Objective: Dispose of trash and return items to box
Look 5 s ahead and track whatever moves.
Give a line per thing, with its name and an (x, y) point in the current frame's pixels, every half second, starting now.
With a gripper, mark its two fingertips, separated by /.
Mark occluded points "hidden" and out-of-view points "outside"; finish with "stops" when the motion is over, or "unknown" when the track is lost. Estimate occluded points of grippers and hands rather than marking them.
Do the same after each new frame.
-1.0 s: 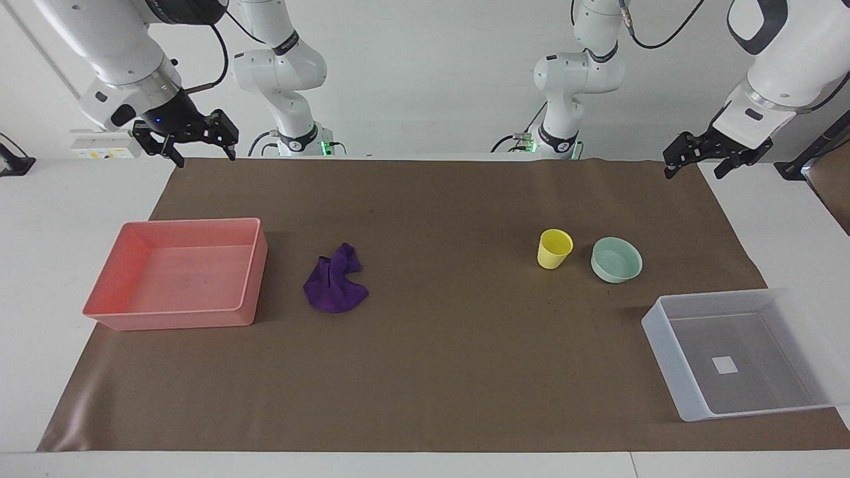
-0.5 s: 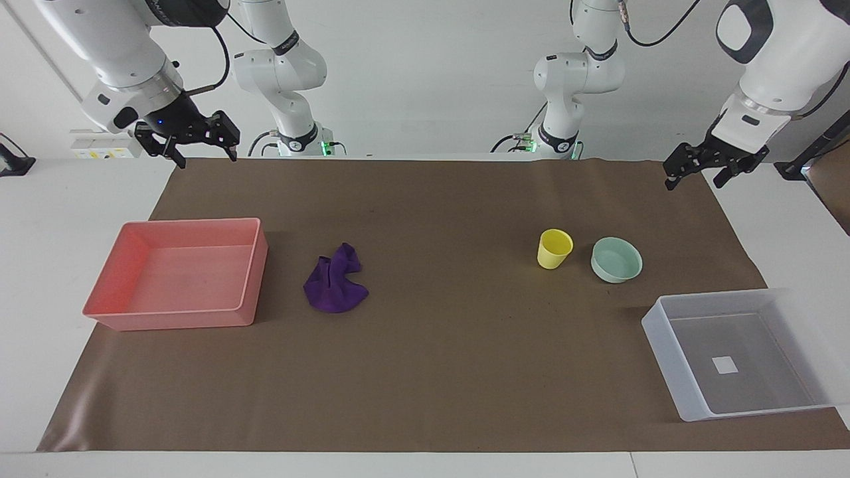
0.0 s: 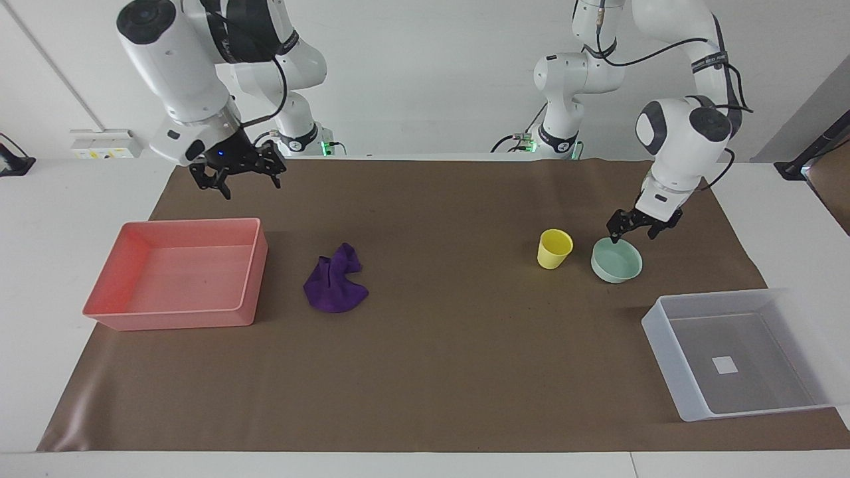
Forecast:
purple cloth: (335, 281) (335, 281) (335, 281) (337, 281) (330, 274) (292, 247) (224, 239) (209, 262) (214, 275) stops
mint green bowl: (616, 260) (607, 261) (639, 255) (703, 295) (732, 351) (727, 376) stops
yellow cup: (554, 248) (554, 248) (554, 248) (554, 248) (554, 248) (554, 248) (554, 248) (554, 248) (554, 248) (555, 247) (581, 252)
robot's left gripper: (615, 243)/(649, 239) (612, 263)/(624, 261) (634, 257)/(637, 257) (729, 280)/(731, 279) (742, 355)/(744, 354) (740, 366)/(757, 356) (736, 314)/(769, 300) (602, 260)/(639, 252) (553, 239)/(586, 234) (566, 247)/(572, 246) (592, 250)/(593, 250)
robot's right gripper: (233, 197)/(278, 188) (288, 260)/(329, 250) (320, 282)/(356, 272) (329, 283)/(347, 278) (324, 277)/(328, 276) (286, 244)/(290, 244) (206, 235)/(211, 234) (196, 262)/(200, 262) (199, 271)/(208, 270) (180, 270)/(221, 263) (211, 252)/(253, 246)

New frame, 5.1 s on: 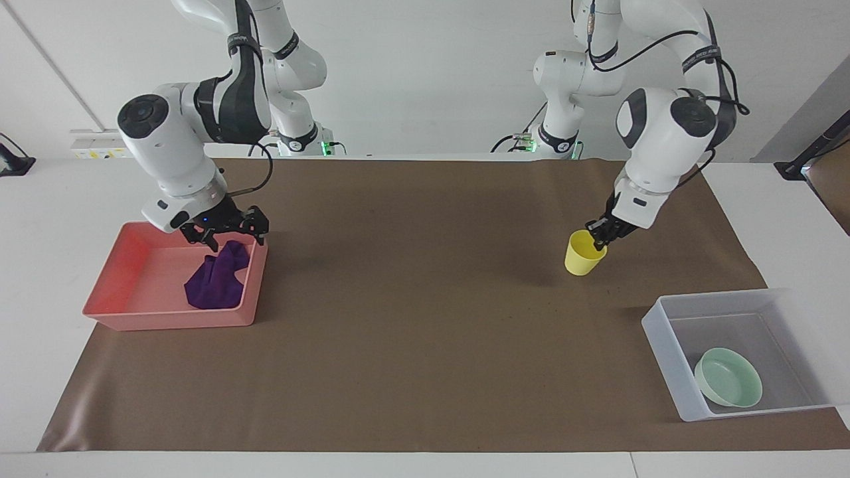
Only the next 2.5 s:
yellow cup: (584, 252) (707, 304) (746, 346) (744, 371) stops
robot's left gripper: (600, 249)/(601, 249) (733, 290)/(734, 289) (762, 341)/(763, 340) (745, 353)/(756, 344) (720, 326)/(746, 309) (662, 213)/(697, 204)
robot's right gripper: (217, 248)/(259, 243) (212, 187)/(257, 182) (204, 151)/(251, 146) (204, 154)/(251, 148) stops

